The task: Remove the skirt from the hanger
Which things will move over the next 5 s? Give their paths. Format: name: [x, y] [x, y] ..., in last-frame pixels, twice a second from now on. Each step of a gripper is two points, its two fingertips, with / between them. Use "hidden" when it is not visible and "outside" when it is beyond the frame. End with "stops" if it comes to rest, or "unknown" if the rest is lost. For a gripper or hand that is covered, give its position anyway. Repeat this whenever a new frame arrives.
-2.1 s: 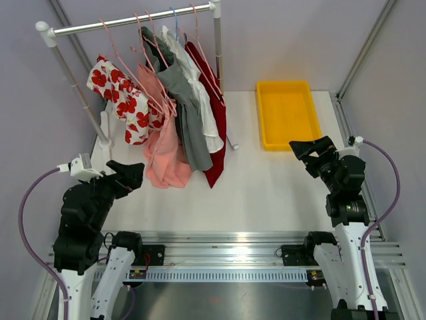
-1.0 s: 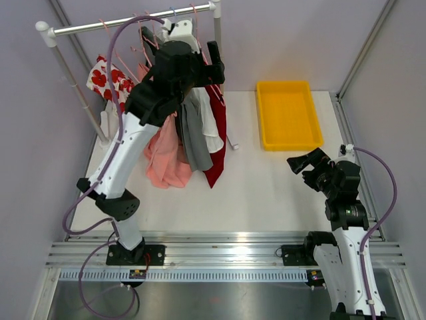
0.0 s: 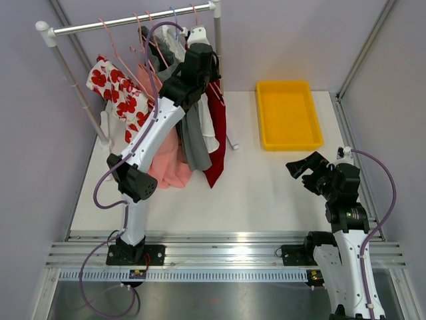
dark red skirt: [210, 117] [211, 119] [213, 126] [213, 135] [212, 144] [214, 155] [217, 149] [229, 158] [267, 131] [296, 108] [284, 110]
pink wire hanger: [202, 59] [209, 58] [208, 57] [210, 59] [212, 61] [205, 64] [207, 72] [197, 130] [204, 152] [191, 132] [190, 91]
robot's left gripper: [210, 68]/[215, 67] [212, 66]/[212, 66] [208, 51]/[208, 51] [214, 56]/[214, 56] [216, 65]/[216, 65] [210, 75]/[210, 75] [204, 65]/[205, 65] [211, 147]/[211, 147] [192, 161]/[192, 161] [184, 151]/[184, 151] [194, 95]/[195, 95]
robot's right gripper: [288, 164]/[303, 176] [287, 165]/[302, 176] [271, 135]/[287, 139] [209, 145]/[229, 138] [207, 133]/[207, 133] [207, 162]/[207, 162] [217, 174]/[217, 174] [239, 120]/[239, 120] [303, 84]/[303, 84] [338, 23]/[338, 23] [273, 110]/[294, 114]

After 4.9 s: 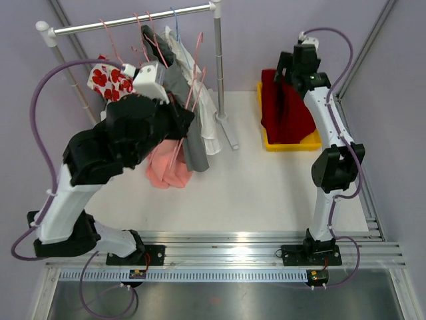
dark red skirt: [287, 110] [276, 111] stops
pink wire hanger: [189, 101] [194, 62] [213, 57] [209, 59] [210, 59] [210, 59] [210, 59] [210, 59] [211, 58] stops
white skirt: [196, 93] [192, 93] [195, 93] [196, 93] [196, 93] [196, 93] [196, 93] [198, 91] [193, 101] [195, 109] [199, 107]
gray skirt: [179, 100] [177, 101] [179, 101] [180, 101] [180, 101] [180, 101] [180, 101] [177, 102] [172, 103] stops
robot's left gripper: [192, 113]/[192, 113] [199, 64]/[199, 64] [217, 60]/[217, 60] [200, 70]/[225, 61] [166, 50]/[193, 39] [184, 59]/[209, 51] [185, 48]/[189, 47] [187, 48]/[187, 48] [177, 44]/[177, 44] [193, 63]/[193, 63] [191, 61]/[191, 61]
robot's right gripper: [280, 75]/[301, 79] [274, 129]/[294, 136] [272, 134]/[292, 141] [273, 138]/[293, 146] [276, 143]/[296, 151] [278, 148]/[298, 156] [277, 150]/[297, 157] [277, 150]/[297, 157] [233, 143]/[254, 139] [163, 165]/[191, 151] [177, 170]/[206, 158]

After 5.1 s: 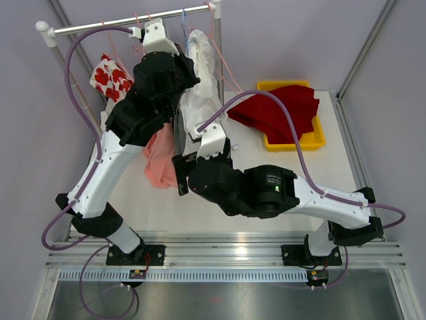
white skirt: [200, 107] [196, 101] [187, 100] [190, 127] [202, 163] [227, 194] [268, 177] [283, 152] [309, 98] [310, 107] [311, 111]
blue wire hanger: [186, 63] [181, 61] [167, 63] [169, 77] [178, 113] [195, 149] [216, 129] [214, 137] stops
gray skirt: [172, 103] [169, 101] [169, 101] [171, 100] [171, 99] [172, 98] [174, 96] [175, 94] [176, 92] [169, 93] [169, 92]
robot's left gripper: [191, 61]/[191, 61] [184, 58]/[184, 58] [170, 60]/[170, 60] [182, 73]/[182, 73] [150, 35]/[150, 35] [154, 130]/[154, 130] [172, 160]/[194, 159] [202, 161]/[223, 164] [217, 150]/[238, 150] [216, 144]/[231, 134] [221, 151]/[230, 136]
robot's right gripper: [177, 170]/[206, 158] [170, 163]/[192, 155] [186, 163]/[186, 163] [184, 205]/[184, 205] [181, 235]/[181, 235] [246, 150]/[246, 150] [269, 165]/[269, 165] [320, 93]/[320, 93] [335, 38]/[335, 38] [288, 115]/[307, 122] [291, 112]/[309, 120]

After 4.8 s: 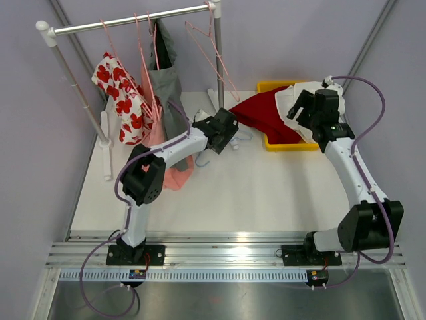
pink wire hanger: [212, 56] [211, 57] [211, 57] [213, 58] [215, 64] [215, 59] [214, 65] [214, 62] [212, 64] stops
blue wire hanger: [214, 137] [214, 137] [216, 137] [218, 138] [227, 157] [219, 181] [235, 209] [254, 202] [258, 186] [265, 145] [250, 108]
gray skirt: [168, 93] [169, 91] [169, 90] [169, 91] [168, 98] [173, 95] [173, 97] [176, 97] [177, 98] stops
robot's left gripper: [222, 146]/[233, 132] [214, 154]/[220, 140] [215, 149]/[218, 140] [217, 149]/[217, 148] [213, 166]/[213, 166] [205, 182]/[205, 182] [211, 209]/[211, 209] [231, 193]/[231, 193] [229, 188]/[231, 190] [160, 153]/[189, 163] [125, 156]/[156, 157]
robot's right gripper: [290, 111]/[309, 120] [286, 118]/[303, 126] [285, 117]/[302, 125] [289, 118]/[306, 125] [291, 119]/[310, 128] [281, 130]/[301, 127] [266, 165]/[270, 151] [261, 186]/[257, 173] [257, 180]/[257, 180] [265, 135]/[265, 135] [230, 81]/[230, 81]

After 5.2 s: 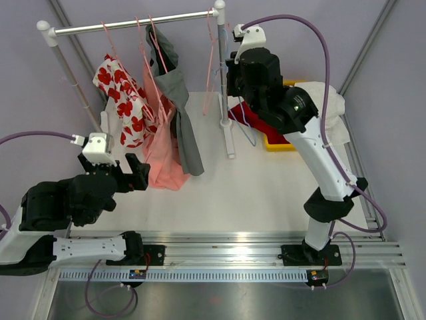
pink wire hanger: [209, 63] [205, 63] [203, 63] [201, 64] [201, 64] [203, 61] [206, 58] [205, 62] [202, 62] [203, 65] [197, 65]
blue wire hanger: [234, 92] [228, 74] [222, 67] [218, 64] [219, 63] [217, 60] [213, 56] [213, 59] [210, 58] [216, 61] [208, 62]
pink wire hanger: [164, 65] [164, 65] [164, 65] [164, 65] [164, 65] hidden hidden hidden hidden hidden [161, 54]
robot's left gripper: [120, 164]/[149, 165] [122, 176]/[150, 178] [124, 183]/[151, 184] [127, 183]/[154, 184] [129, 178]/[157, 180] [146, 100]/[180, 100] [151, 51]/[179, 47] [155, 58]/[176, 53] [167, 57]/[167, 57] [169, 58]/[169, 58] [165, 49]/[165, 49]
robot's right gripper: [230, 74]/[230, 74] [229, 52]/[229, 52] [216, 40]/[216, 40] [216, 45]/[216, 45] [207, 59]/[233, 55] [262, 82]/[294, 84] [272, 128]/[300, 131] [274, 138]/[301, 140] [272, 143]/[299, 145] [267, 139]/[293, 139] [207, 124]/[234, 114]

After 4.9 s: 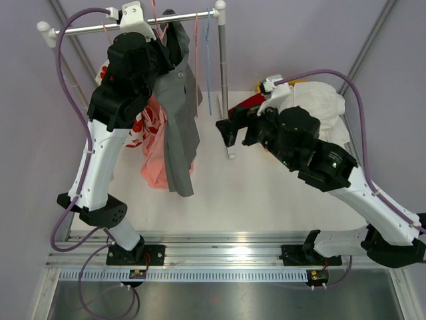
pink wire hanger: [196, 65] [201, 65] [200, 65] [202, 65] [204, 65] [203, 64] [203, 60] [204, 59] [202, 61] stops
blue wire hanger: [208, 62] [208, 62] [207, 63] [214, 62] [217, 59] [212, 59] stops
gray skirt: [179, 105] [178, 111] [179, 113] [186, 157] [190, 181] [195, 189] [227, 178] [350, 134] [308, 106] [306, 109] [305, 109]
pink wire hanger: [161, 53] [164, 57] [161, 65] [164, 87] [151, 106] [160, 149] [178, 172] [194, 186] stops
robot's left gripper: [165, 49]/[165, 49] [170, 55]/[170, 54] [167, 63]/[167, 63] [174, 84]/[174, 84] [159, 76]/[159, 76] [160, 115]/[160, 115] [147, 157]/[147, 157] [148, 156]/[148, 156] [174, 168]/[191, 174] [192, 159]/[201, 163] [198, 172]/[204, 176]
robot's right gripper: [218, 122]/[245, 113] [166, 152]/[193, 138] [176, 154]/[176, 154] [180, 194]/[180, 194] [179, 234]/[179, 234] [195, 178]/[195, 178] [266, 141]/[266, 141] [338, 40]/[338, 40] [286, 48]/[311, 52] [290, 104]/[315, 111] [289, 114]/[314, 123]

